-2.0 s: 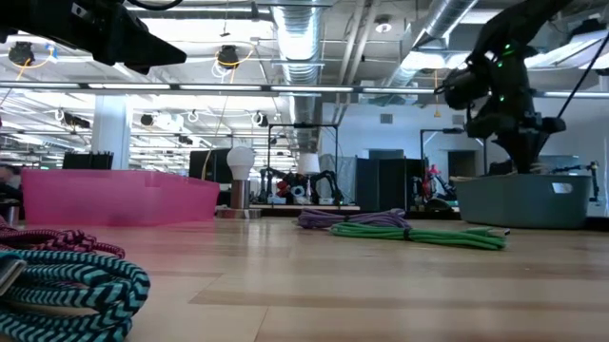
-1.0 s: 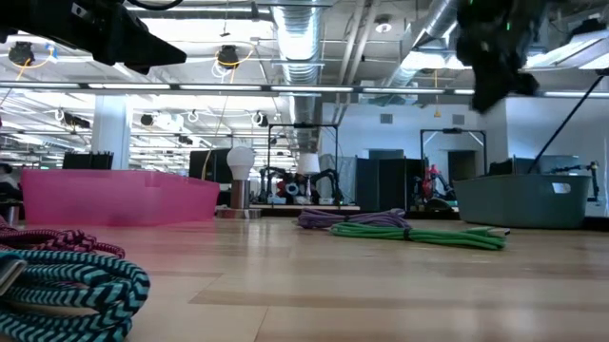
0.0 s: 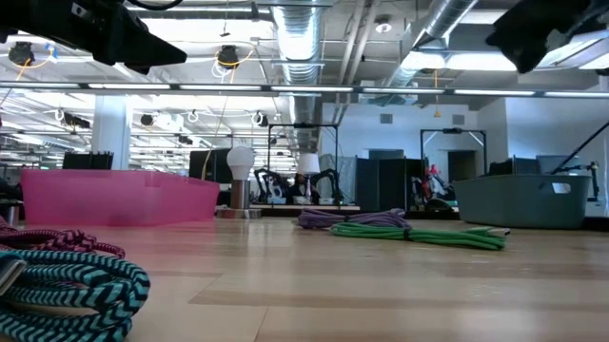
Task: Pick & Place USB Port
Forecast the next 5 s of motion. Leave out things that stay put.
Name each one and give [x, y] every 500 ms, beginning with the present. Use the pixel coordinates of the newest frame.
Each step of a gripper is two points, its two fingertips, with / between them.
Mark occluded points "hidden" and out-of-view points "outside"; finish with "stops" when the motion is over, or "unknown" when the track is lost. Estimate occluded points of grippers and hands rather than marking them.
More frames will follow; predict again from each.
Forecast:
robot's left gripper: [183, 55]/[182, 55] [184, 61]/[183, 60] [187, 52]/[186, 52] [187, 51]/[187, 50] [191, 46]/[190, 46] [206, 17]/[205, 17] [207, 26]/[207, 26] [132, 57]/[132, 57] [107, 88]/[106, 88] [120, 60]/[115, 55] [97, 94]/[59, 62]
robot's right gripper: [493, 32]/[486, 44] [492, 11]/[480, 25] [484, 37]/[475, 51] [478, 44]/[470, 56] stops

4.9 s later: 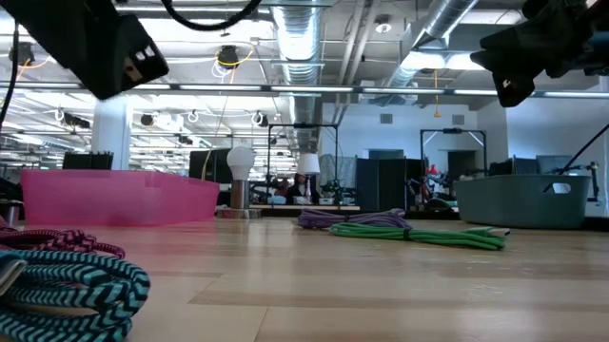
pink and black braided USB cable: [46, 247] [47, 247] [61, 246] [77, 226] [103, 186] [135, 149] [168, 112] [161, 151] hidden hidden hidden
robot's left gripper: [102, 86]/[69, 57] [56, 203]/outside [42, 239]/outside [3, 243]/outside [161, 112]/[160, 111] [205, 72]/[206, 71] [186, 94]/[187, 93] [165, 155]/[165, 154] [153, 187]/[155, 187] [146, 196]/[149, 195] [162, 188]/[169, 184]

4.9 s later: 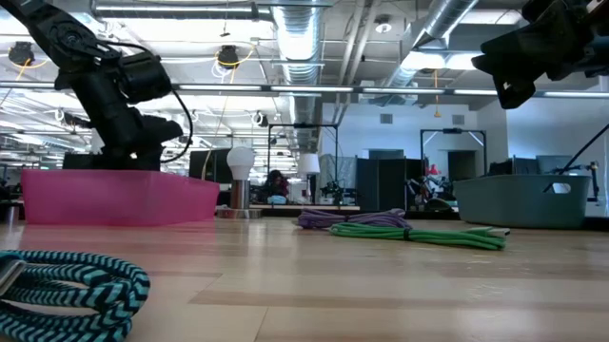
robot's left gripper: [150, 194]/[159, 191] [202, 143]/[206, 137] [226, 73]/[223, 63] [223, 2]/outside [227, 23]/[217, 9] outside [136, 19]/[134, 18] [127, 49]/[126, 48] [142, 62]/[141, 62] stops
robot's right gripper: [479, 52]/[471, 63] [479, 52]/[471, 63] [479, 52]/[471, 63] [479, 52]/[471, 63] [480, 52]/[471, 63] [474, 52]/[467, 64] [439, 68]/[436, 78] [400, 133]/[404, 142] [348, 175]/[365, 183] [336, 224]/[355, 226] [344, 222]/[345, 223]

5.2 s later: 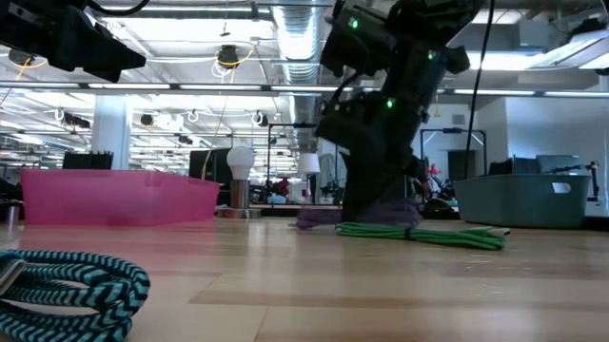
purple USB cable: [357, 216] [388, 137] [446, 108] [468, 118] [491, 127] [501, 157] [504, 169] hidden hidden hidden hidden
robot's right gripper: [345, 217]/[346, 217] [371, 124]/[371, 125] [454, 104]/[454, 104] [483, 108]/[483, 108] [483, 129]/[483, 129] [491, 162]/[491, 162] [493, 177]/[497, 176] [484, 168]/[493, 168] [420, 100]/[421, 105] outside [464, 3]/[455, 17]

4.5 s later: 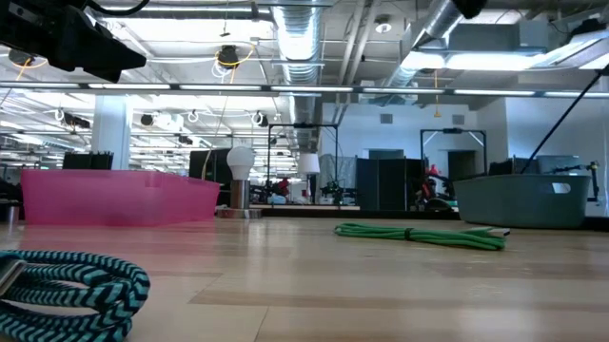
robot's left gripper: [142, 60]/[142, 60] [142, 60]/[142, 60] [142, 60]/[142, 60] [143, 61]/[142, 61] [157, 23]/[156, 22] [185, 18]/[184, 18] [167, 24]/[166, 24] [130, 46]/[130, 46] [142, 56]/[142, 56] [139, 71]/[135, 68] [156, 55]/[153, 52]
robot's right gripper: outside [464, 3]/[455, 17] outside/[481, 9] [516, 3]/[498, 19] [517, 5]/[499, 21] [518, 9]/[499, 25] [519, 19]/[500, 34] stops

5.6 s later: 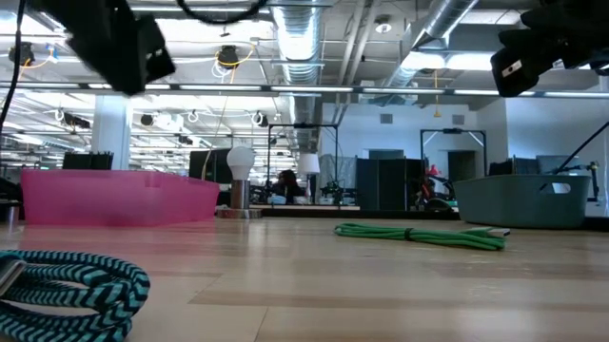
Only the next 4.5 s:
teal and black braided USB cable: [57, 296] [57, 296] [57, 296] [96, 220] [144, 125] [154, 102] [140, 127] [126, 152] hidden hidden
robot's left gripper: [129, 77]/[91, 31] [56, 204]/outside outside outside [122, 115]/[119, 113] [179, 66]/[178, 65] [158, 102]/[158, 102] [132, 149]/[133, 149] [118, 174]/[119, 174] [116, 185]/[122, 186]

